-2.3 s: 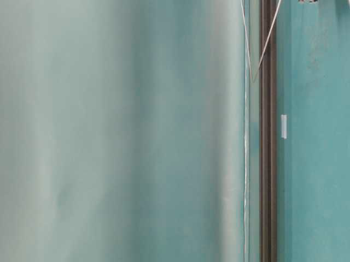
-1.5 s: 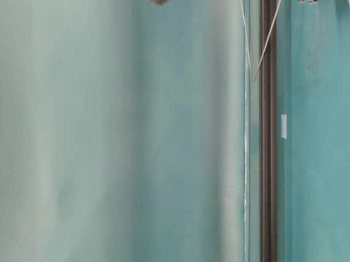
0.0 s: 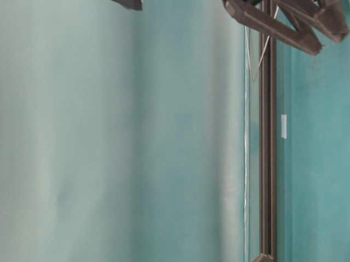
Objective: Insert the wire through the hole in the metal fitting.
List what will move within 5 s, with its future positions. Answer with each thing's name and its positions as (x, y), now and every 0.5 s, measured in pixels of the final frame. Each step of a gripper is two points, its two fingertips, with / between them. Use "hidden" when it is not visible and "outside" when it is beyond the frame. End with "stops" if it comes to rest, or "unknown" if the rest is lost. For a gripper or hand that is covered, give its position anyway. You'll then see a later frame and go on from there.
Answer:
thin white wire: (268, 39) (268, 39) (268, 39) (268, 39) (268, 39) (268, 39) (268, 39) (276, 44) (276, 52) (272, 40) (290, 30)
right gripper: (317, 52)/(342, 38) (336, 56)/(349, 45) (338, 55)/(349, 44) (345, 60)/(349, 51) (348, 65)/(349, 59) (349, 69)/(349, 66) (349, 68)/(349, 66) (327, 64)/(332, 60) (274, 50)/(280, 46) (268, 25)/(274, 22) (302, 7)/(308, 4)
left gripper: (264, 255)/(272, 258) (264, 255)/(272, 258) (264, 255)/(272, 258) (264, 255)/(272, 258) (264, 255)/(272, 258) (264, 255)/(272, 258) (264, 255)/(272, 258) (261, 256)/(269, 259) (224, 258)/(232, 260) outside outside

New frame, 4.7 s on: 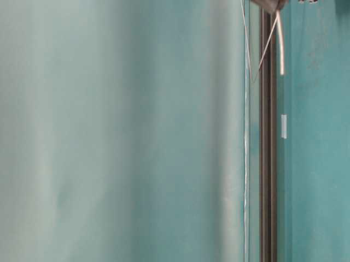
thin white wire: (278, 33) (298, 27) (271, 37) stops
right gripper: (275, 12)/(281, 8) (320, 4)/(327, 1) outside outside outside outside outside outside outside outside outside
left gripper: outside outside outside (342, 255)/(349, 258) (349, 251)/(349, 254) (349, 249)/(349, 253) (343, 249)/(349, 252) (340, 248)/(348, 251) stops

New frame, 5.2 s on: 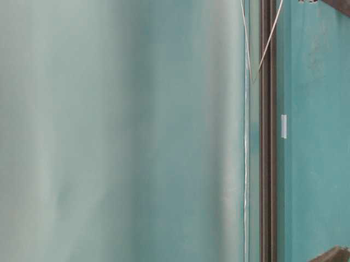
right gripper: outside outside outside (349, 71)/(349, 68) (349, 86)/(349, 82) (349, 92)/(349, 89) stops
left gripper: (337, 247)/(347, 249) (336, 242)/(346, 245) (337, 235)/(347, 238) (337, 227)/(347, 231) (337, 215)/(347, 219) (345, 198)/(349, 210) (349, 176)/(349, 202) (349, 169)/(349, 196) (349, 176)/(349, 191) (349, 183)/(349, 186) (349, 182)/(349, 186)

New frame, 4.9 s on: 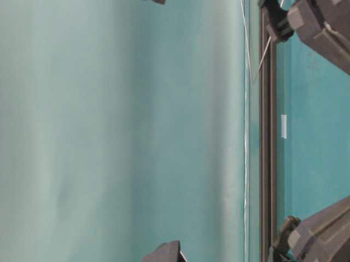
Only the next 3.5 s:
right gripper: (349, 92)/(349, 88) (349, 92)/(349, 88) (349, 107)/(349, 84) (349, 108)/(349, 82) (349, 108)/(349, 82) (349, 108)/(349, 82) (346, 107)/(349, 78) (338, 107)/(349, 67)
left gripper: (349, 182)/(349, 186) (349, 182)/(349, 186) (349, 199)/(349, 203) (349, 225)/(349, 229) outside outside outside outside

